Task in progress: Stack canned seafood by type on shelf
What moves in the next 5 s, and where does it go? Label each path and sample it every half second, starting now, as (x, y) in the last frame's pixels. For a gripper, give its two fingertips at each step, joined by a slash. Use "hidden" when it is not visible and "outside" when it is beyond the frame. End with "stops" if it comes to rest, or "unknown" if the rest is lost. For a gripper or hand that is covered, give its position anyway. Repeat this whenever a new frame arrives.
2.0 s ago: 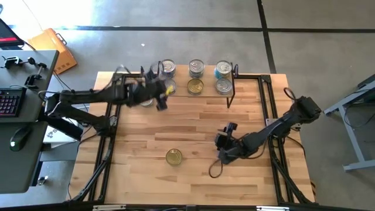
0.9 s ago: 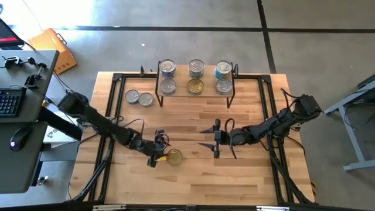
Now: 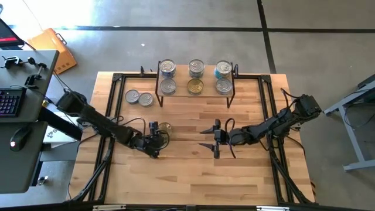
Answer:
gold-lidded can with green label: (165, 130) (168, 132) (174, 138) (178, 140) (184, 138) (194, 106) (195, 88) (195, 85) stops
robot's left gripper: (166, 134)/(166, 141) (167, 136)/(167, 138) (174, 145)/(174, 145) (178, 143)/(178, 143) (179, 140)/(179, 140) (172, 134)/(172, 134) (171, 133)/(171, 133) (171, 133)/(171, 133) (171, 133)/(171, 133) (171, 134)/(171, 134) (156, 127)/(156, 127)
robot's right gripper: (199, 143)/(200, 133) (200, 145)/(200, 135) (196, 143)/(195, 133) (185, 147)/(183, 138) (185, 142)/(184, 137) (198, 115)/(199, 110) (197, 89)/(198, 85) (198, 94)/(198, 85) (198, 91)/(199, 82) (194, 111)/(196, 100) (192, 144)/(195, 134)

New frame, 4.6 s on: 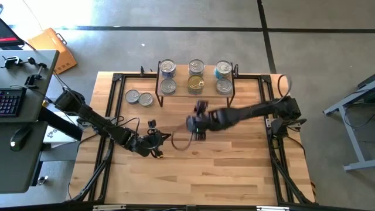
silver can with teal label: (146, 100) (146, 100) (146, 100) (146, 100) (156, 111) (172, 130) (188, 149) (198, 155) (207, 157) (206, 150) (202, 140)
robot's left gripper: (171, 134)/(171, 134) (151, 124)/(151, 124) (140, 113)/(143, 115) (145, 105)/(148, 108) (147, 105)/(148, 107) (153, 124)/(153, 125) (175, 143)/(175, 143) (175, 147)/(175, 147) (185, 149)/(185, 149) (189, 148)/(189, 149) (193, 140)/(192, 143)
robot's right gripper: (193, 121)/(194, 111) (196, 144)/(200, 135) (214, 140)/(218, 131) (209, 134)/(215, 125) (209, 134)/(214, 126) (207, 136)/(213, 127) (204, 137)/(209, 128) (205, 156)/(205, 145) (218, 161)/(218, 151) (211, 160)/(209, 150) (204, 147)/(204, 146)

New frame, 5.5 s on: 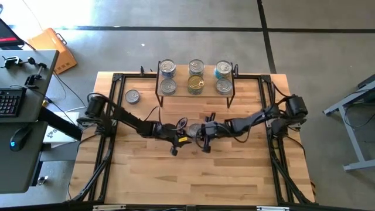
silver can with teal label: (196, 131) (195, 130) (196, 130) (196, 131) (197, 134) (198, 137) (203, 130) (211, 112) (219, 94) (224, 84) (224, 84)
robot's left gripper: (193, 139)/(191, 142) (193, 137)/(192, 142) (191, 133)/(190, 135) (191, 136)/(191, 136) (195, 139)/(195, 139) (196, 139)/(196, 139) (188, 129)/(187, 133) (187, 136)/(187, 140) stops
robot's right gripper: (195, 137)/(195, 137) (193, 137)/(193, 137) (197, 142)/(197, 142) (207, 156)/(207, 154) (202, 145)/(201, 136) (201, 139)/(201, 133) (210, 133)/(211, 128) (224, 95)/(225, 91) (227, 91)/(227, 85) (228, 91)/(228, 84) (228, 96)/(230, 89)

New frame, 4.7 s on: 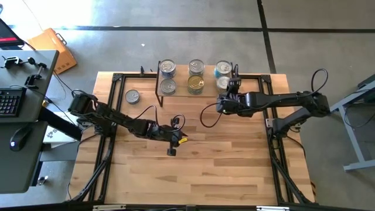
silver can with dark blue label: (132, 97) (132, 97) (132, 97) hidden hidden hidden hidden hidden hidden hidden (162, 147)
robot's left gripper: (187, 137)/(187, 141) (178, 139)/(177, 142) (142, 120)/(143, 122) (134, 103)/(134, 103) (136, 105)/(136, 105) (138, 115)/(138, 115) (141, 108)/(142, 109) (126, 104)/(134, 109) (130, 108)/(138, 111) (142, 126)/(144, 128) (159, 148)/(156, 152)
robot's right gripper: (228, 92)/(228, 85) (224, 112)/(226, 104) (221, 136)/(223, 129) (222, 143)/(224, 135) (222, 143)/(224, 135) (222, 142)/(224, 135) (222, 142)/(224, 135) (222, 142)/(224, 135) (222, 142)/(224, 134) (213, 146)/(214, 139) (194, 151)/(193, 145)

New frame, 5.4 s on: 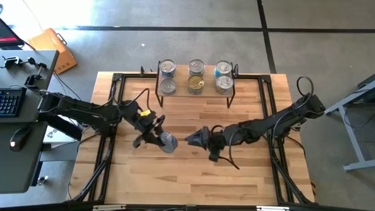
silver can with dark blue label: (168, 142) (172, 141) (175, 138) (176, 134) (177, 134) (180, 130) (180, 131) (184, 134) (200, 145) (211, 155) (210, 155)
robot's left gripper: (168, 141)/(164, 145) (174, 138)/(172, 141) (176, 135)/(175, 138) (177, 132)/(176, 134) (176, 134)/(176, 137) (178, 127)/(177, 132) (180, 127)/(178, 133) (183, 114)/(180, 121) (179, 133)/(175, 144) (189, 141)/(189, 152) (200, 149)/(199, 159)
robot's right gripper: (190, 144)/(187, 140) (182, 138)/(178, 142) (188, 140)/(184, 142) (190, 142)/(185, 144) (181, 136)/(176, 139) (180, 136)/(179, 135) (182, 140)/(181, 139) (181, 141)/(179, 140) (197, 149)/(197, 144) (222, 162)/(221, 157) (216, 165)/(215, 160)

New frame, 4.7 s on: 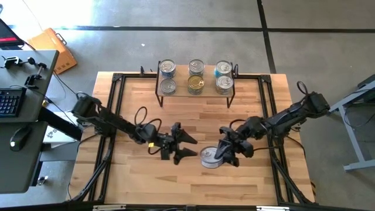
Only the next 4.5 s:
silver can with dark blue label: (212, 157) (208, 154) (205, 151) (198, 137) (191, 123) (191, 126) (191, 131) (193, 136) (182, 113) (170, 89)
robot's left gripper: (197, 143)/(197, 154) (199, 151)/(199, 161) (202, 145)/(202, 153) (196, 134)/(197, 138) (188, 122)/(189, 126) (187, 124)/(187, 129) (187, 125)/(187, 134) (191, 131)/(191, 136) (166, 106)/(168, 110) (165, 82)/(165, 86)
robot's right gripper: (218, 164)/(217, 159) (213, 162)/(212, 157) (211, 158)/(210, 153) (209, 157)/(205, 146) (198, 135)/(198, 126) (189, 129)/(189, 125) (192, 136)/(193, 131) (193, 137)/(194, 133) (202, 136)/(207, 127) (202, 138)/(207, 129)

